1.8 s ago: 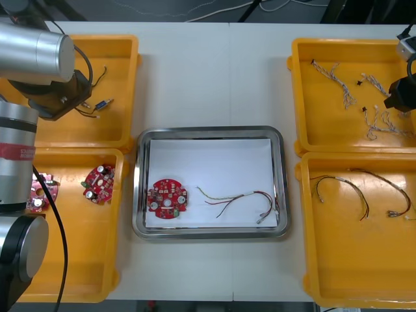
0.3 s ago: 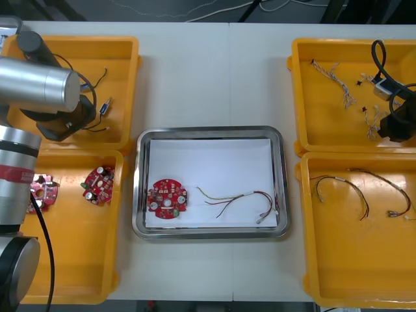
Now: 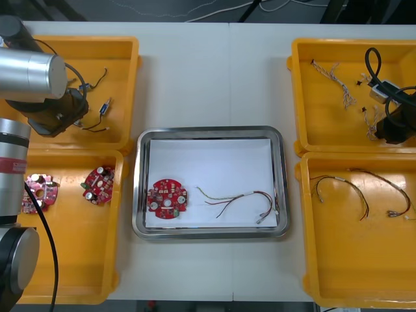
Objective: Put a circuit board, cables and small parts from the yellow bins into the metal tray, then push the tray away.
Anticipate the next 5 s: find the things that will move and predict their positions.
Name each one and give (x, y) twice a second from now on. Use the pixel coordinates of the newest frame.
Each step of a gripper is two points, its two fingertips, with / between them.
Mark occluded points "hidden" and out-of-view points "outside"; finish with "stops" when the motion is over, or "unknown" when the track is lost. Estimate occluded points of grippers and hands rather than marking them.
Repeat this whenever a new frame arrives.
white twisted cable: (386, 124) (389, 126) (387, 125) (398, 111) (406, 103) (409, 97) (393, 93) (375, 106) (365, 119) (360, 122) (354, 123)
small silver part with wire: (78, 123) (78, 123) (78, 123) (78, 123) (78, 123) (78, 123) (76, 123) (71, 116) (65, 107) (78, 113) (104, 129)
robot's left gripper: (79, 117)/(64, 128) (76, 114)/(62, 126) (80, 115)/(66, 127) (82, 115)/(68, 127) (80, 115)/(66, 127) (79, 116)/(67, 127) (75, 119)/(71, 123) (70, 110)/(66, 113) (61, 103)/(57, 106) (79, 90)/(74, 92) (108, 114)/(103, 115)
robot's right gripper: (377, 135)/(389, 126) (380, 128)/(381, 128) (381, 128)/(381, 128) (395, 114)/(395, 113) (410, 110)/(410, 110) (409, 103)/(409, 102) (390, 95)/(390, 95) (370, 107)/(370, 107) (362, 126)/(362, 126) (353, 130)/(354, 129) (348, 127)/(348, 126)

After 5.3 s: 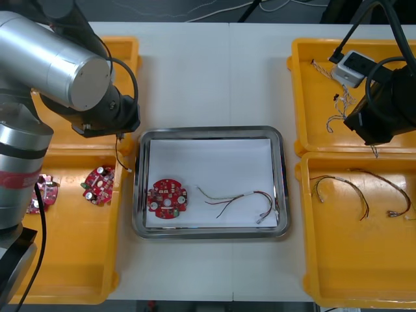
white twisted cable: (351, 123) (351, 123) (351, 122) (352, 122) (352, 122) (351, 123) (349, 126) (347, 128) (325, 139) (292, 151) (265, 160)
small silver part with wire: (120, 138) (134, 145) (148, 152) (156, 157) stops
robot's left gripper: (123, 129)/(118, 130) (140, 138)/(135, 139) (160, 146)/(155, 147) (164, 151)/(159, 152) (162, 152)/(157, 153) (162, 154)/(158, 155) (170, 153)/(151, 156) (173, 160)/(153, 163) (171, 143)/(150, 148) (139, 119)/(116, 125) (110, 107)/(87, 111)
robot's right gripper: (347, 124)/(347, 124) (348, 123)/(348, 123) (348, 123)/(348, 123) (348, 123)/(348, 123) (348, 123)/(348, 123) (348, 123)/(348, 123) (348, 123)/(348, 123) (344, 128)/(345, 128) (321, 139)/(322, 139) (284, 149)/(284, 148) (253, 159)/(253, 159)

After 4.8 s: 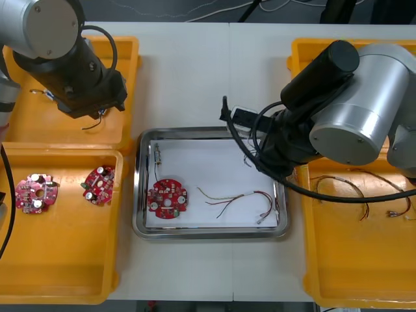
white twisted cable: (268, 159) (259, 162) (249, 165) (239, 168) stops
robot's left gripper: (122, 109)/(100, 117) (95, 109)/(72, 110) (78, 98)/(55, 102) (73, 93)/(51, 98) (75, 93)/(53, 96) (94, 97)/(74, 96) (107, 111)/(90, 107) (109, 110)/(93, 106) (115, 110)/(100, 106) (113, 109)/(107, 108) (113, 112)/(108, 111)
robot's right gripper: (261, 155)/(262, 154) (245, 164)/(245, 164) (231, 169)/(231, 169) (229, 177)/(231, 160) (241, 170)/(244, 150) (262, 149)/(268, 129) (308, 129)/(317, 110) (341, 130)/(357, 115) (370, 136)/(392, 130) (381, 152)/(406, 152) (387, 166)/(413, 167)

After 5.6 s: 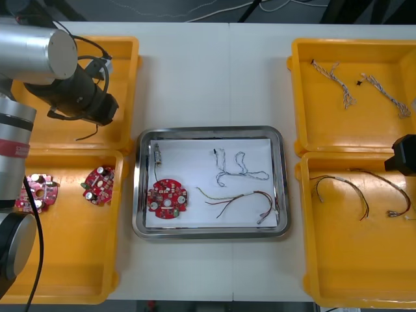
small blue part with wire: (99, 118) (111, 124) (123, 129) (136, 136) (156, 149) (166, 154) (175, 157) (175, 159) stops
robot's left gripper: (109, 119)/(103, 118) (109, 119)/(103, 117) (123, 117)/(116, 116) (144, 133)/(137, 133) (159, 145)/(152, 145) (174, 150)/(167, 151) (181, 154)/(174, 154) (178, 154)/(172, 154) (183, 153)/(166, 154) (184, 156)/(165, 157) (161, 145)/(140, 148)

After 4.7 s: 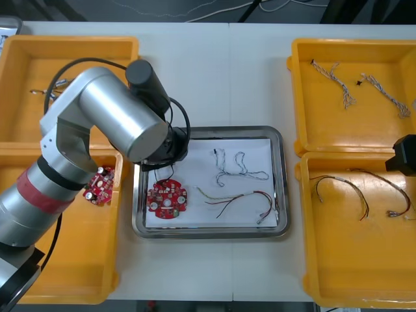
robot's left gripper: (178, 155)/(159, 157) (148, 131)/(126, 135) (115, 117)/(91, 122) (63, 139)/(38, 138) (43, 138)/(16, 138) (41, 139)/(14, 139) stops
robot's right gripper: (388, 168)/(413, 169) (382, 171)/(407, 170) (358, 168)/(381, 163) (313, 185)/(330, 169) (286, 192)/(292, 169) (246, 207)/(247, 183) (229, 227)/(225, 204) (218, 237)/(214, 214) (215, 248)/(212, 224) (218, 252)/(215, 229) (215, 244)/(214, 234)

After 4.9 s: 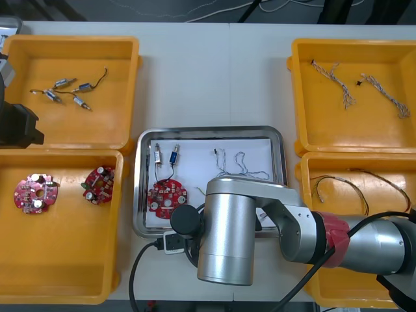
metal tray: (211, 183) (205, 182) (209, 169) (214, 150) (218, 130) (221, 112) (219, 97) (217, 83) (215, 74) (214, 66) (215, 62)
red circuit board: (167, 198) (161, 201) (165, 190) (172, 168) (177, 145) (180, 125) (178, 110) (177, 97) (176, 88) (175, 80) (176, 76)
red, black and yellow cable: (238, 203) (232, 201) (235, 189) (241, 169) (245, 149) (248, 132) (244, 117) (242, 101) (240, 90) (239, 84) hidden
white twisted cable: (239, 168) (232, 167) (234, 155) (240, 137) hidden hidden hidden hidden hidden hidden hidden
small silver part with wire: (157, 158) (149, 161) (152, 151) (160, 131) (168, 110) (173, 91) (170, 78) (168, 67) (166, 58) (166, 51) (166, 47)
small blue part with wire: (172, 160) (165, 162) (168, 152) (176, 132) (183, 111) (188, 93) (185, 80) (183, 68) (181, 60) (180, 53) (181, 49)
robot's right gripper: (217, 248)/(215, 231) (211, 240)/(211, 233) (215, 226)/(214, 219) (220, 207)/(220, 201) (225, 176)/(225, 170) (224, 160)/(224, 155) (220, 145)/(220, 140) (219, 128)/(220, 123) (216, 114)/(216, 109) (217, 106)/(217, 102) (217, 105)/(217, 96)

